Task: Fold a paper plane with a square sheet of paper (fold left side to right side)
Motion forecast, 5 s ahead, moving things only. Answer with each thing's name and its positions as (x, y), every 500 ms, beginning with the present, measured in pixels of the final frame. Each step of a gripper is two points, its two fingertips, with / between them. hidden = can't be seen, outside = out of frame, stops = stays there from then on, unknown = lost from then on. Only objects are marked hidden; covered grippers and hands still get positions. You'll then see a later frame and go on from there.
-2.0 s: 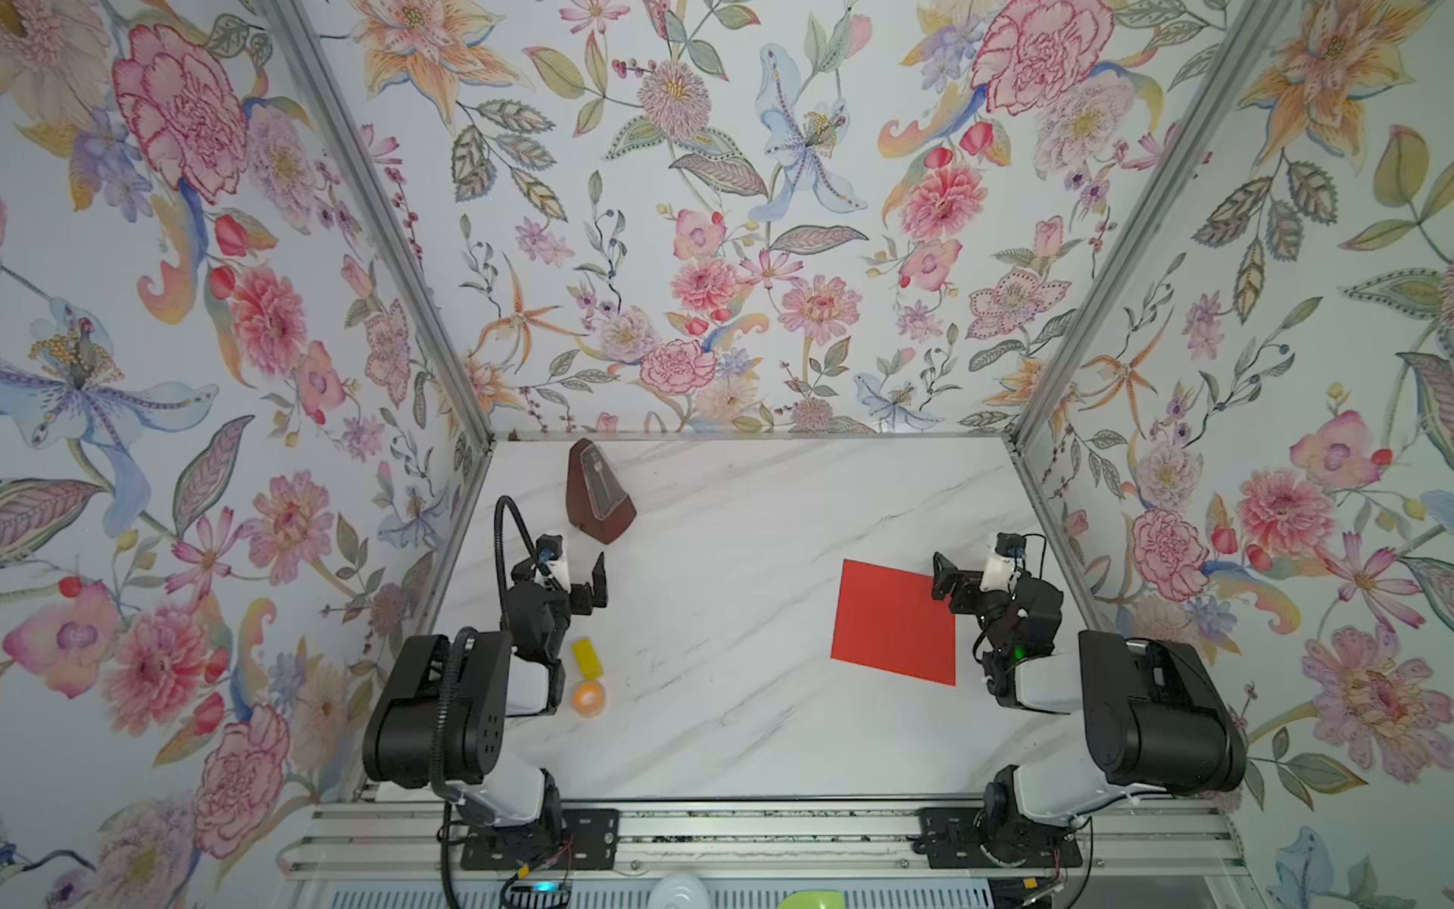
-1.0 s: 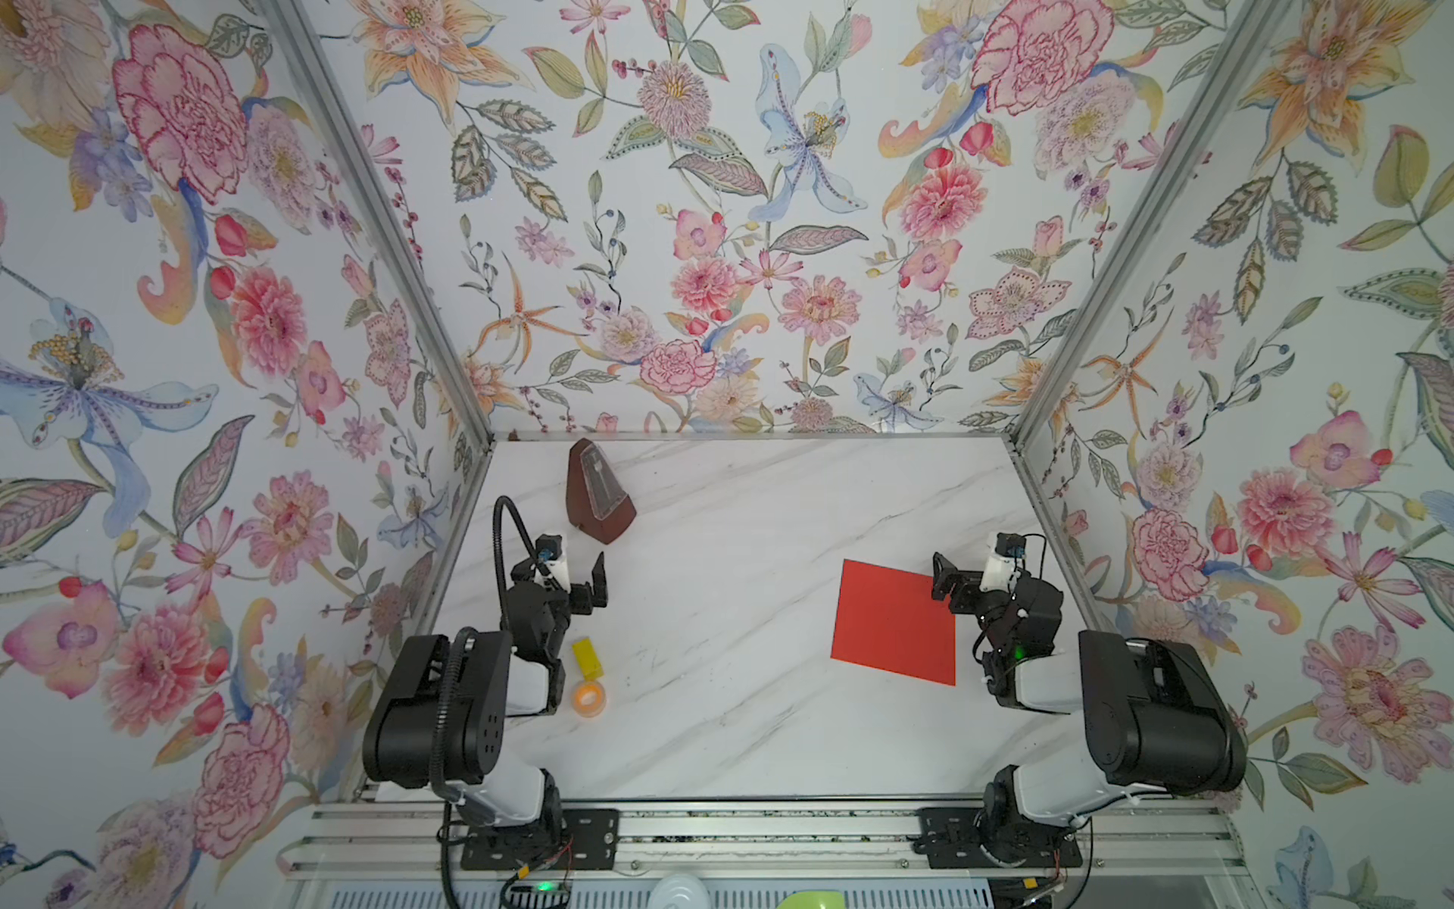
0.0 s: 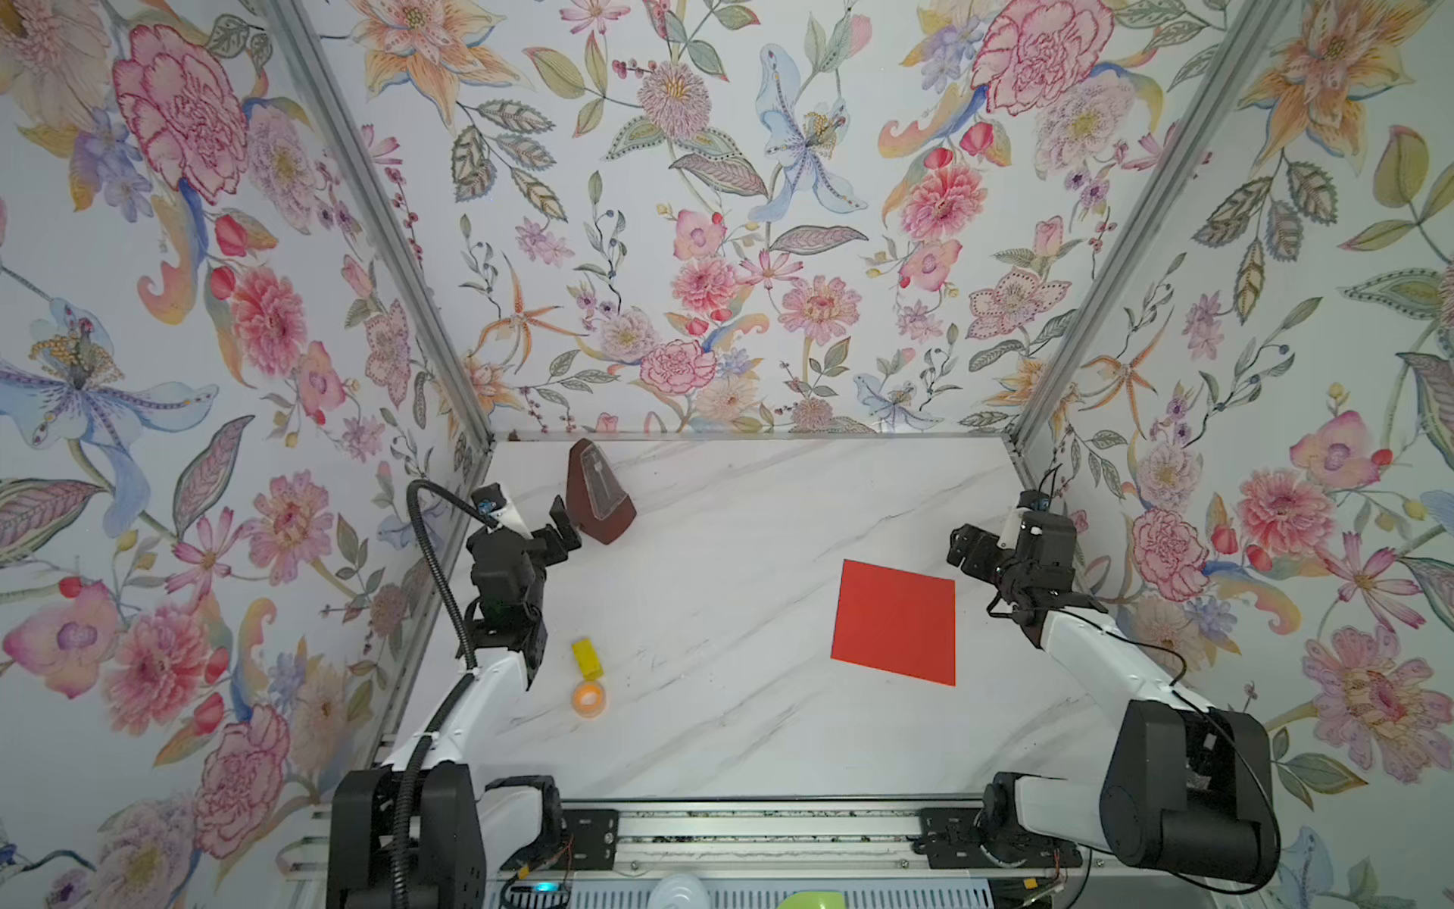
red square paper sheet: (895, 620) (895, 620) (877, 618) (797, 618) (770, 619) (761, 620) (761, 620) (761, 600) (768, 616) stops
robot's left gripper: (503, 518)/(559, 500) (596, 556)/(640, 541) (607, 564)/(649, 548) (627, 572)/(667, 557) (681, 604)/(702, 599) (713, 610)/(713, 610) (718, 622)/(718, 622) stops
robot's right gripper: (954, 533)/(1000, 550) (930, 598)/(965, 621) (902, 599)/(935, 617) (822, 598)/(855, 612) (785, 591)/(815, 605) (792, 596)/(823, 611) (789, 591)/(819, 606) (778, 593)/(803, 611) (775, 614)/(797, 637) (814, 614)/(825, 624) (811, 614)/(818, 620)

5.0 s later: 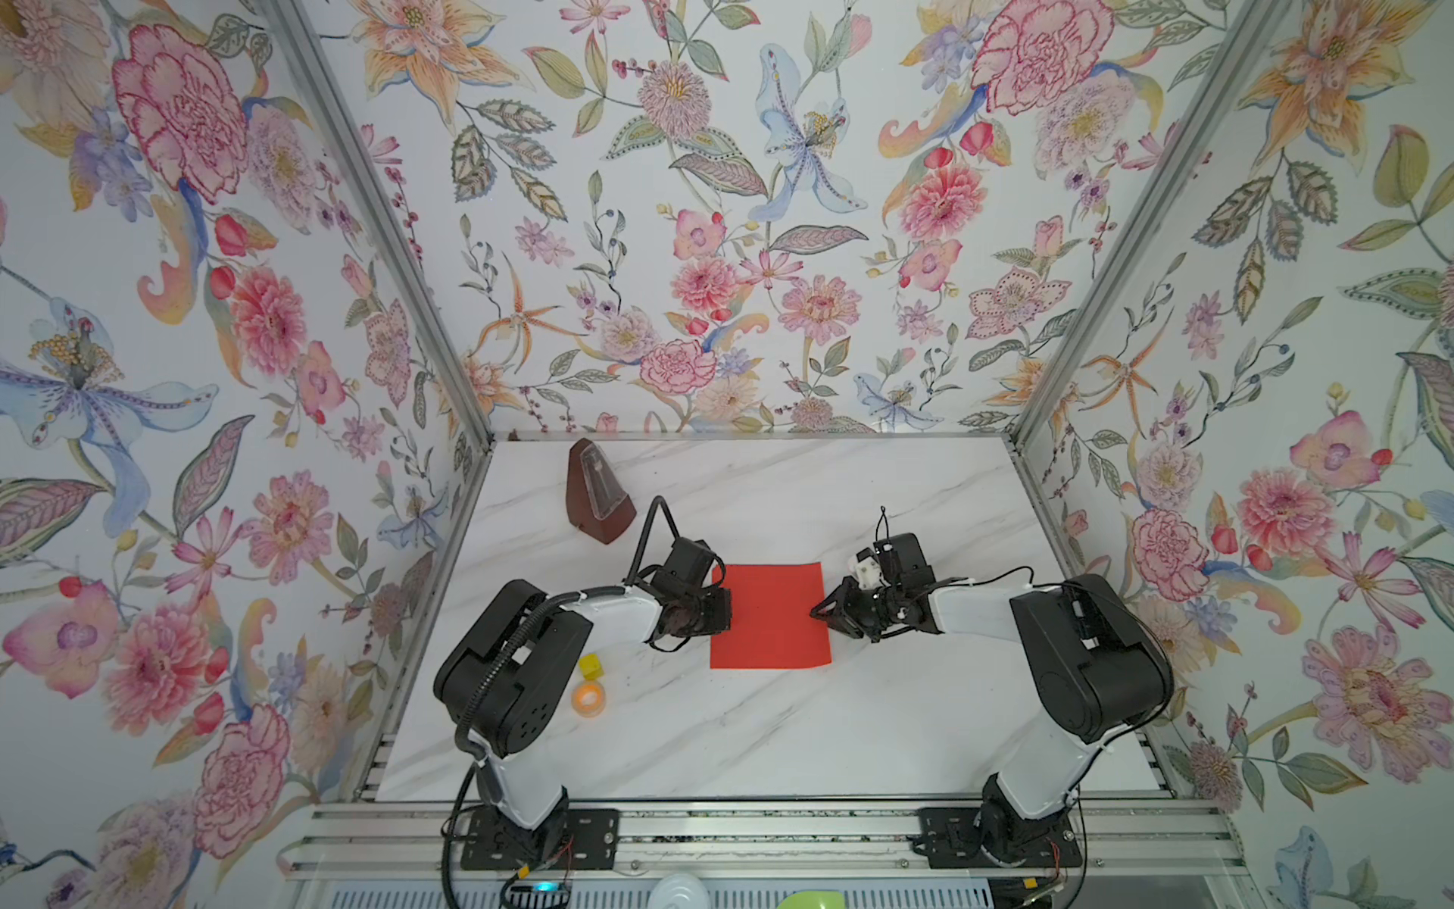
red square paper sheet: (768, 616) (773, 607) (781, 570) (779, 514) (762, 522) (780, 542) (773, 524) (771, 516) (777, 539) (782, 607) (753, 643)
robot's left gripper: (727, 618)/(727, 618) (725, 619)/(725, 619) (695, 560)/(717, 560) (689, 534)/(721, 552) (690, 514)/(722, 540) (692, 521)/(704, 537) (699, 531)/(704, 538) (705, 537)/(705, 537) (722, 526)/(722, 526) (747, 615)/(747, 615) (698, 630)/(698, 630)
robot's right gripper: (811, 614)/(818, 620) (816, 615)/(816, 615) (815, 548)/(815, 548) (815, 524)/(815, 524) (827, 534)/(827, 534) (845, 538)/(845, 538) (853, 540)/(853, 540) (851, 540)/(852, 540) (853, 531)/(883, 503) (835, 528)/(875, 511) (796, 598)/(818, 603)

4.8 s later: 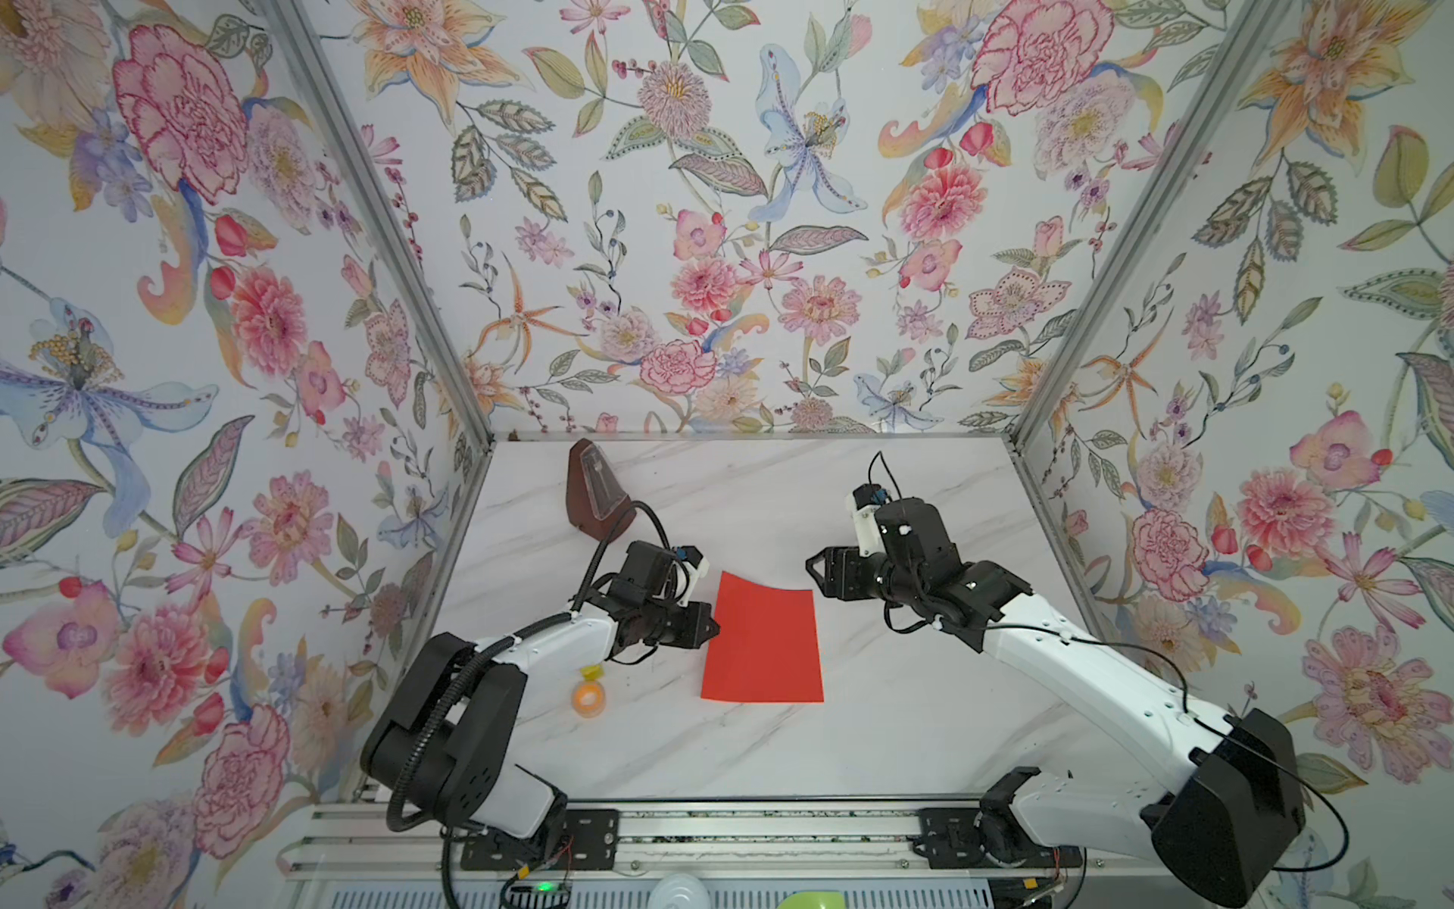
red square paper sheet: (763, 643) (737, 643) (724, 643) (724, 641) (732, 640) (740, 639) stops
robot's left gripper: (718, 630)/(718, 630) (680, 630)/(680, 630) (673, 632)/(673, 632) (671, 625)/(684, 626) (686, 614)/(708, 614) (728, 617)/(751, 618) (732, 612)/(748, 613) stops
robot's right gripper: (808, 563)/(841, 561) (778, 616)/(792, 624) (765, 626)/(776, 634) (764, 629)/(774, 637) (764, 629)/(774, 637) (764, 629)/(774, 637) (764, 629)/(774, 637) (767, 626)/(775, 632) (752, 616)/(758, 622) (740, 615)/(744, 620) (742, 622)/(742, 622)

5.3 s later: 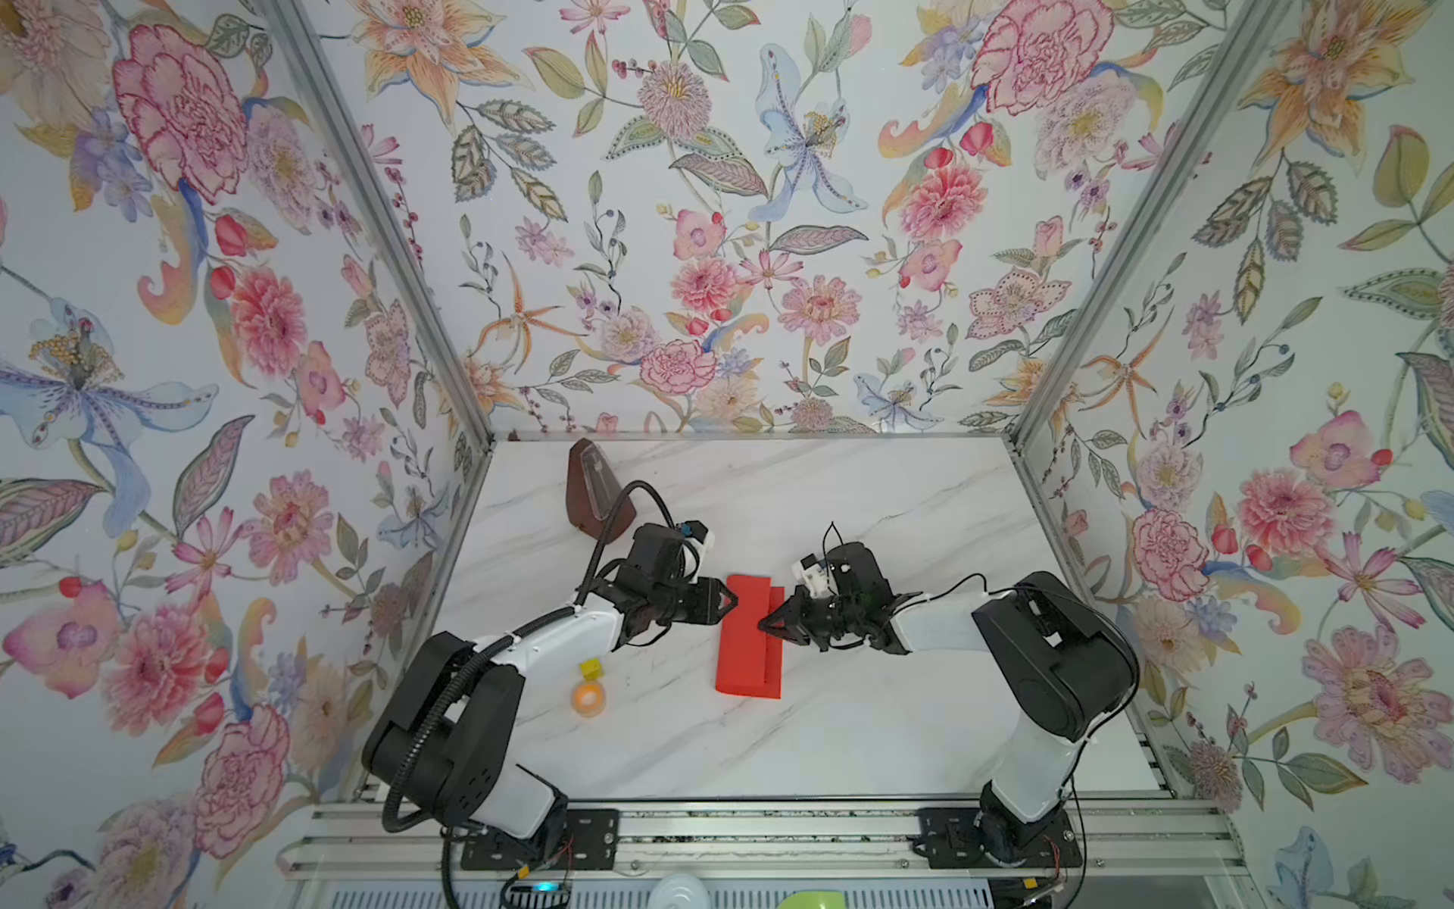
robot's left gripper: (721, 600)/(736, 601) (715, 623)/(739, 624) (720, 633)/(742, 635) (720, 635)/(741, 636) (721, 635)/(741, 636) (723, 634)/(742, 634) (726, 635)/(742, 636) (726, 634)/(742, 635) (726, 634)/(743, 635) (727, 634)/(742, 635) (722, 615)/(738, 616)

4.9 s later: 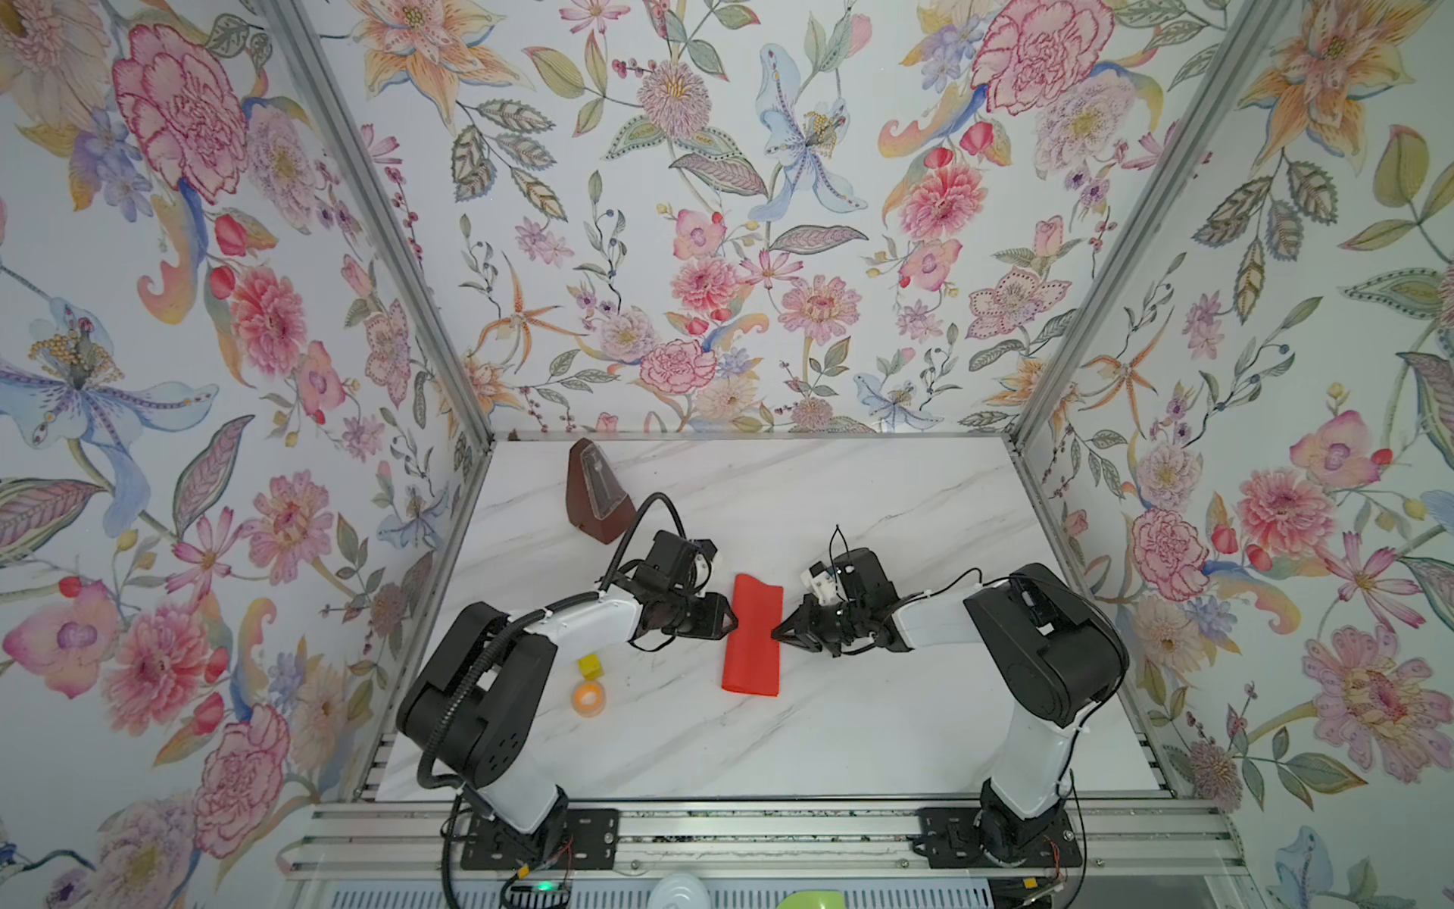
robot's left gripper: (721, 624)/(737, 625) (740, 617)/(755, 619) (761, 627)/(767, 628) (747, 632)/(751, 633) (721, 633)/(721, 633) (719, 625)/(719, 625) (744, 623)/(744, 623) (714, 616)/(714, 616) (735, 603)/(735, 603) (734, 608)/(734, 608) (709, 603)/(709, 603)

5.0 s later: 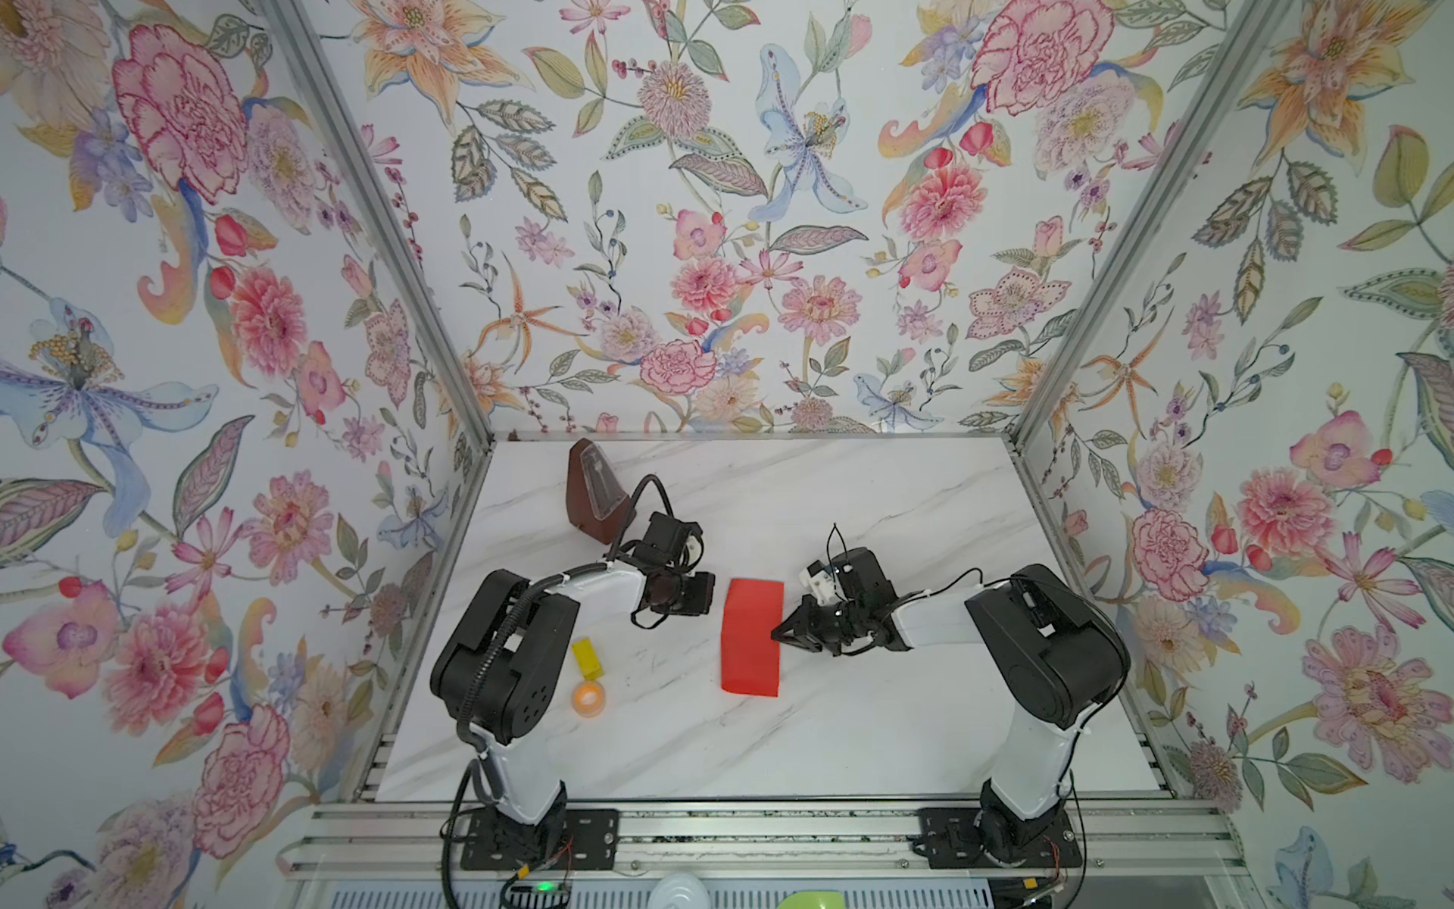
robot's left gripper: (711, 602)/(711, 602) (744, 599)/(744, 599) (706, 589)/(706, 589) (741, 580)/(741, 580) (740, 589)/(740, 589) (702, 588)/(702, 588) (744, 632)/(744, 632) (732, 656)/(732, 656) (704, 662)/(704, 662) (734, 638)/(734, 638) (728, 648)/(728, 648)

